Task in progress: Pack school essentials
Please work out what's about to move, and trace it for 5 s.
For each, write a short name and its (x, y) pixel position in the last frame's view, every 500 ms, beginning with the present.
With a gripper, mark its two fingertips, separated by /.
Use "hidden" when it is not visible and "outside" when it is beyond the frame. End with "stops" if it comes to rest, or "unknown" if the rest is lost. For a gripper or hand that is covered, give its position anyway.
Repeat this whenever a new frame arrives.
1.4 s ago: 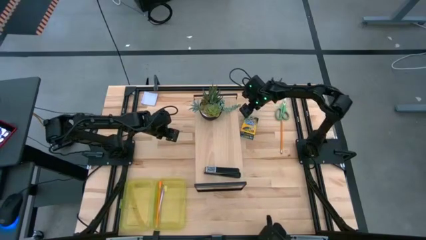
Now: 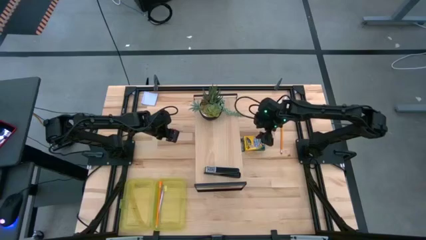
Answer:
yellow crayon box: (253, 143) (253, 143) (253, 143) (253, 143) (253, 143) (255, 135) (258, 114) (255, 97) (251, 81) (241, 83) (230, 90)
robot's left gripper: (170, 136)/(176, 137) (171, 136)/(176, 137) (171, 136)/(176, 137) (170, 136)/(176, 137) (171, 136)/(176, 138) (171, 128)/(176, 131) (172, 105)/(178, 108) (177, 94)/(183, 97) (184, 102)/(190, 108) (194, 100)/(199, 107) (205, 94)/(212, 106)
robot's right gripper: (255, 139)/(256, 129) (257, 147)/(255, 132) (256, 151)/(253, 136) (255, 151)/(253, 137) (255, 150)/(253, 137) (261, 148)/(261, 135) (260, 127)/(268, 117) (259, 98)/(269, 88) (249, 88)/(258, 77) (232, 102)/(240, 89) (224, 102)/(235, 89)

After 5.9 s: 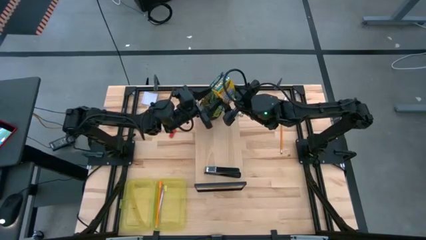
yellow crayon box: (222, 91) (218, 95) (218, 97) (218, 97) (218, 97) (216, 98) (210, 109) (191, 134) (176, 159) (168, 180) (165, 194)
robot's left gripper: (213, 87)/(222, 99) (214, 85)/(222, 95) (216, 87)/(222, 95) (217, 90)/(220, 93) (217, 90)/(220, 93) (216, 89)/(219, 92) (207, 100)/(209, 104) (193, 129)/(194, 133) (172, 163)/(173, 168) (170, 183)/(170, 186) (166, 189)/(168, 190)
robot's right gripper: (218, 99)/(230, 86) (216, 102)/(227, 88) (216, 102)/(226, 88) (215, 105)/(225, 89) (215, 106)/(226, 90) (227, 100)/(238, 84) (249, 96)/(260, 81) (255, 98)/(266, 84) (254, 97)/(266, 85) stops

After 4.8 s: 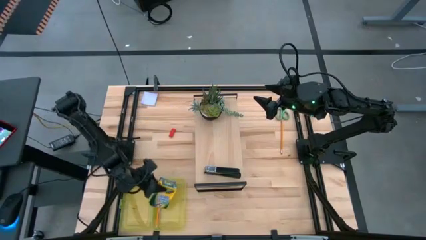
yellow crayon box: (163, 193) (168, 197) (173, 203) (174, 206) stops
robot's left gripper: (165, 188)/(166, 190) (169, 191)/(172, 192) (174, 198)/(177, 198) (172, 199)/(178, 201) (166, 205)/(173, 207) (161, 210)/(168, 213) (176, 192)/(178, 197) (180, 158)/(181, 161) (175, 148)/(175, 148) (176, 136)/(177, 136) (180, 131)/(180, 131)
robot's right gripper: (254, 97)/(265, 87) (254, 99)/(264, 88) (253, 101)/(263, 89) (253, 102)/(263, 90) (255, 106)/(264, 94) (256, 110)/(266, 97) (259, 107)/(269, 94) (261, 102)/(274, 92) (264, 113)/(278, 108) (268, 109)/(283, 106) (269, 111)/(283, 109)

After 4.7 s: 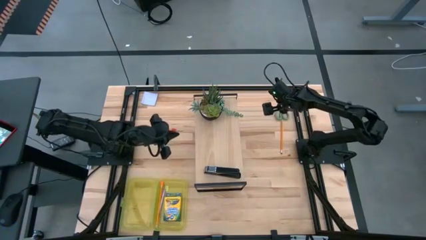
robot's right gripper: (268, 110)/(282, 108) (271, 111)/(285, 110) (271, 112)/(285, 110) (268, 113)/(282, 111) (263, 114)/(277, 112) (263, 115)/(276, 112) (264, 113)/(278, 111) (264, 114)/(277, 111) (266, 118)/(280, 116) stops

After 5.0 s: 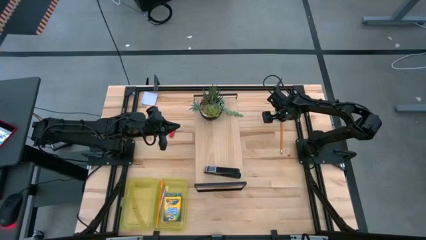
green-handled scissors: hidden hidden hidden (282, 110) (282, 109) (282, 109) (281, 109) (275, 107) (266, 102) (254, 89) (244, 90)
robot's right gripper: (268, 120)/(282, 118) (269, 118)/(283, 117) (275, 113)/(287, 114) (274, 116)/(285, 116) (274, 114)/(283, 115) (275, 114)/(283, 115) (272, 114)/(280, 114) (268, 117)/(276, 116) (258, 114)/(266, 113) (249, 101)/(256, 98) (241, 103)/(247, 99)

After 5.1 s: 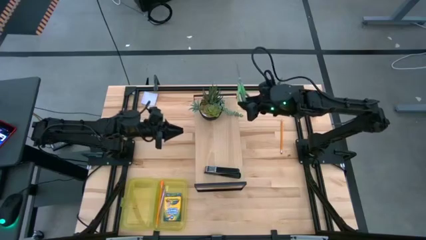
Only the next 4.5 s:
green-handled scissors: (242, 90) (228, 101) (214, 118) (201, 132) (189, 146) (177, 159) (171, 156) (165, 153) (162, 149) (160, 145)
robot's left gripper: (183, 129)/(183, 131) (183, 126)/(183, 128) (179, 132)/(178, 134) (167, 146)/(165, 149) (161, 155)/(159, 158) (154, 146)/(152, 150) (152, 144)/(149, 148) (158, 143)/(151, 148) (159, 136)/(149, 143) (167, 138)/(155, 146)
robot's right gripper: (239, 103)/(245, 100) (229, 116)/(233, 111) (212, 133)/(217, 128) (193, 142)/(200, 136) (179, 159)/(186, 154) (174, 176)/(180, 171) (173, 183)/(178, 178) (165, 173)/(168, 167) (162, 166)/(162, 158) (162, 165)/(162, 158)

